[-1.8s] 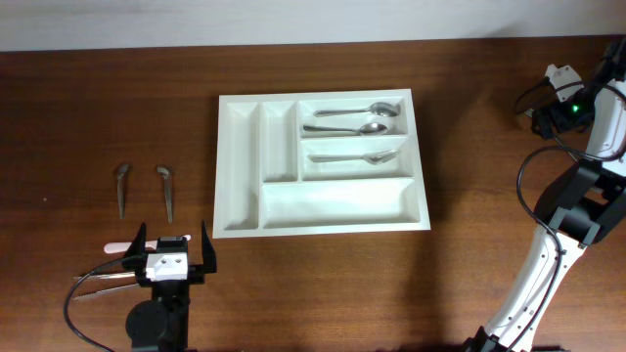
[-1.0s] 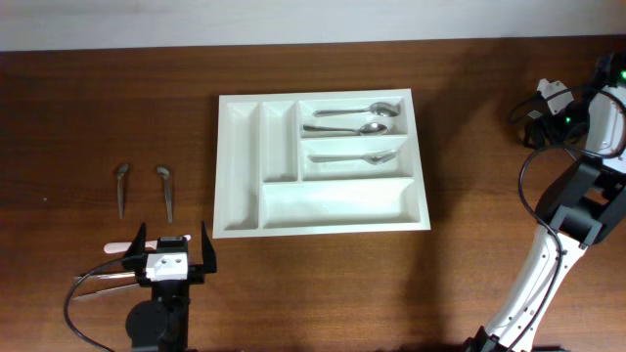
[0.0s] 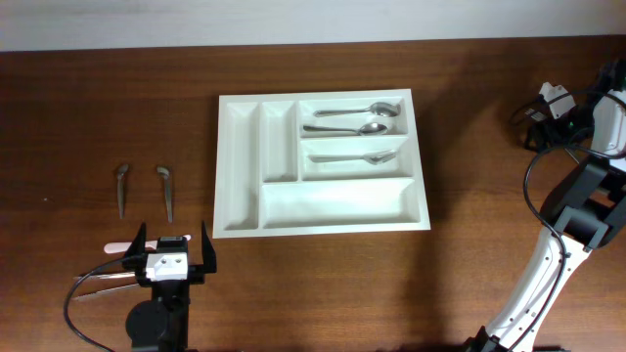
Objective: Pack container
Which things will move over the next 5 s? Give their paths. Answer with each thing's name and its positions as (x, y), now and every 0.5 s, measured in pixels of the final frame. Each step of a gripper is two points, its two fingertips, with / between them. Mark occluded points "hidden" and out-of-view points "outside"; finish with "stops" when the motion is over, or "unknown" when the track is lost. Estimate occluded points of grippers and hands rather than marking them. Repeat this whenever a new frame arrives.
metal fork: (554, 138) (550, 141) (546, 144) (531, 114) (502, 88) (451, 78) (401, 81) (362, 94) (374, 101) (364, 126) (362, 142)
robot's right gripper: (527, 146)/(556, 136) (538, 142)/(545, 140) (542, 139)/(542, 139) (550, 111)/(550, 111) (498, 78)/(498, 78) (440, 71)/(441, 71) (401, 72)/(401, 72) (364, 92)/(364, 93) (382, 103)/(382, 103) (371, 125)/(371, 126) (367, 139)/(367, 139)

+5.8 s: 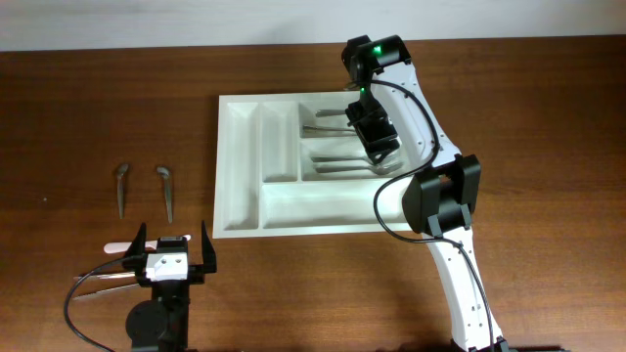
robot's left gripper: (145, 225)/(201, 223) (145, 225)/(201, 223) (145, 225)/(201, 223) (145, 225)/(201, 223) (145, 225)/(201, 223) (145, 225)/(201, 223) (145, 225)/(201, 223) (145, 225)/(201, 223) (145, 225)/(201, 223) (144, 228)/(200, 225) (129, 237)/(189, 230)
robot's right gripper: (362, 133)/(378, 161) (403, 96)/(436, 123) (448, 43)/(503, 55) (486, 71)/(557, 70) (503, 185)/(573, 181) (473, 203)/(524, 184) (481, 188)/(527, 167) (508, 176)/(558, 167) (496, 194)/(540, 189) (514, 195)/(562, 188) (514, 195)/(562, 188)

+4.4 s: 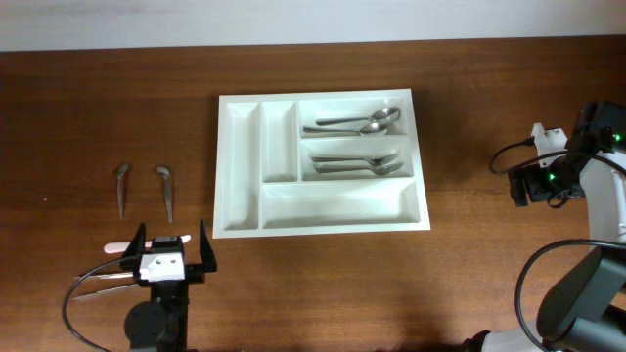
robot's left gripper: (144, 225)/(200, 222) (126, 228)/(188, 224) (125, 264)/(169, 237) (119, 280)/(142, 233) (133, 333)/(141, 275) (125, 322)/(117, 268) (121, 315)/(124, 266) (123, 299)/(131, 252) (131, 316)/(135, 268) (122, 303)/(126, 256) (132, 315)/(135, 268)

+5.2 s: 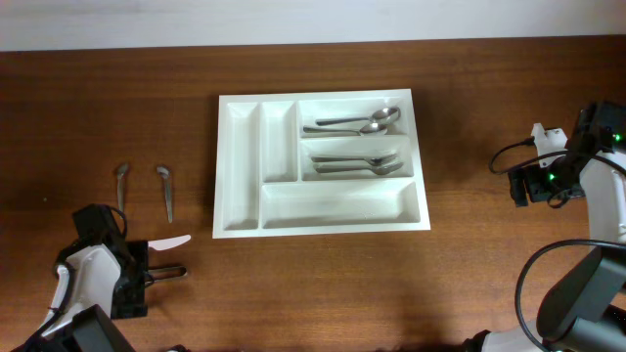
metal tongs: (132, 279) (132, 279) (132, 279) (132, 279) (132, 279) (132, 279) (132, 278) (131, 279) (112, 254) (182, 179) (272, 170)
robot's left gripper: (133, 312)/(134, 266) (133, 311)/(133, 265) (134, 305)/(131, 260) (137, 306)/(133, 261) (147, 302)/(142, 258) (150, 302)/(145, 258) (148, 288)/(146, 272) (146, 284)/(146, 279) (127, 265)/(128, 259) (203, 177)/(207, 173) (290, 177)/(296, 175)

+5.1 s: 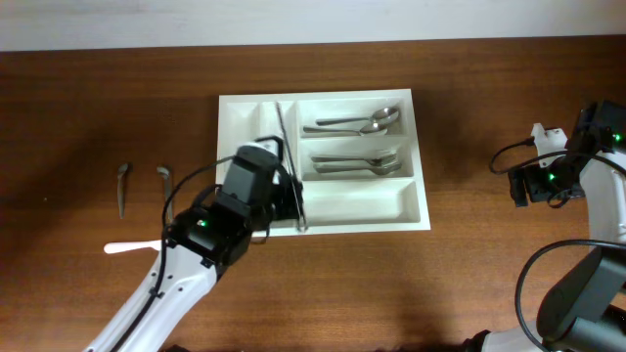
metal tongs: (291, 168) (304, 136) (343, 140) (345, 145) (338, 159) (336, 198) (332, 201) (342, 212) stops
robot's left gripper: (295, 188)/(301, 188) (294, 155)/(300, 157) (339, 156)/(345, 158) (353, 159)/(358, 157) (354, 168)/(356, 163) (349, 203)/(351, 197) (344, 209)/(345, 203) (352, 219)/(354, 213) (349, 216)/(350, 209) (353, 213)/(354, 205) (350, 220)/(351, 214)

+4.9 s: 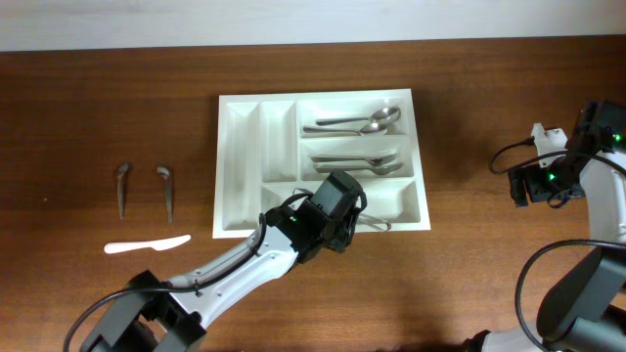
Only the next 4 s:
metal tongs: (341, 210) (334, 209) (329, 205) stops
robot's left gripper: (353, 216)/(354, 211) (344, 223)/(348, 208) (351, 216)/(358, 181) (341, 140)/(374, 111) (220, 138)/(270, 129) (107, 164)/(156, 147) (100, 180)/(146, 169) (103, 193)/(148, 182) (102, 199)/(147, 187)

